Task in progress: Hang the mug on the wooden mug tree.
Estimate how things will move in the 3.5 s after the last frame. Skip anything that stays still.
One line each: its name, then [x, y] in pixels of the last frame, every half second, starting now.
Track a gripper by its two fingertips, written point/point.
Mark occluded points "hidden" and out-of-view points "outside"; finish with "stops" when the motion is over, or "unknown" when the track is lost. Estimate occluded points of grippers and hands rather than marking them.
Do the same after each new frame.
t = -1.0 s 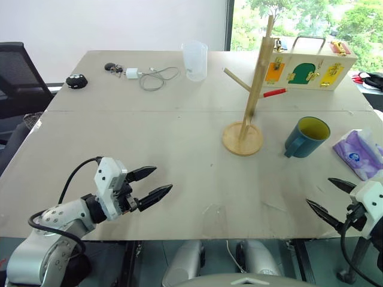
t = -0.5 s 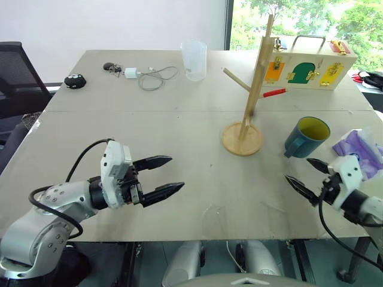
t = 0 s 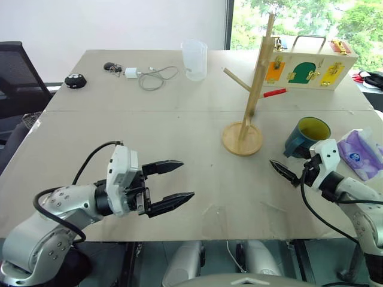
teal mug with yellow interior: [307, 138] [309, 118] [311, 94] [299, 83] [286, 84] [271, 106] [275, 108] [275, 109]
left gripper: [184, 163]/[194, 193] [182, 161]/[194, 190] [181, 157]/[195, 187] [183, 158]/[198, 188] [166, 143]/[185, 173] [163, 139]/[183, 175] [170, 144]/[186, 171] [161, 162]/[178, 180]
right gripper: [291, 148]/[269, 160] [295, 124]/[276, 137] [300, 96]/[284, 112] [287, 86]/[275, 101] [276, 88]/[265, 103] [265, 99]/[252, 118] [293, 105]/[281, 124] [328, 160]/[315, 175]

